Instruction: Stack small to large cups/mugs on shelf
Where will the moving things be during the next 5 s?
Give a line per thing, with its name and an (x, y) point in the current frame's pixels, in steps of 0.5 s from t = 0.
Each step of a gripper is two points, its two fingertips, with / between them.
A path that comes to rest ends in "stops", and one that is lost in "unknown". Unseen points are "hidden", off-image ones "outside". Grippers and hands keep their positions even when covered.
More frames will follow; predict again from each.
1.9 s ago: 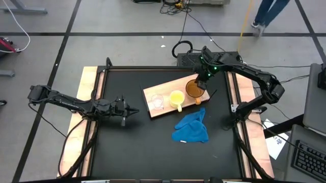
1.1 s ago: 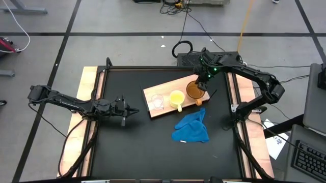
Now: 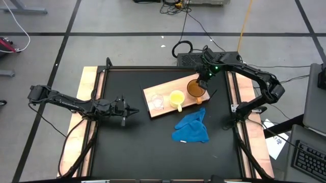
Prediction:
left gripper: (139, 110)/(139, 111) (139, 110)/(139, 111) (139, 110)/(139, 111) (139, 110)/(139, 111) (139, 110)/(139, 111) (139, 110)/(139, 111) (139, 110)/(139, 111) (139, 110)/(139, 111) (139, 111)/(139, 112) (134, 108)/(134, 109) (129, 104)/(129, 106)
right gripper: (202, 88)/(206, 89) (201, 88)/(204, 89) (200, 88)/(204, 89) (199, 87)/(204, 89) (198, 87)/(203, 90) (192, 93)/(196, 95) (186, 98)/(188, 100) (183, 106)/(185, 108) (185, 113)/(186, 114) (198, 107)/(198, 109) (207, 105)/(207, 106)

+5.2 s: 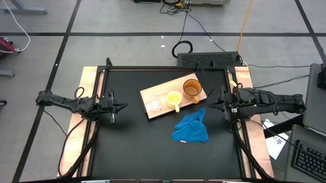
right gripper: (208, 105)/(208, 107) (209, 104)/(209, 106) (207, 102)/(207, 103) (204, 100)/(204, 101) (202, 103)/(202, 104) (202, 108)/(202, 110) stops

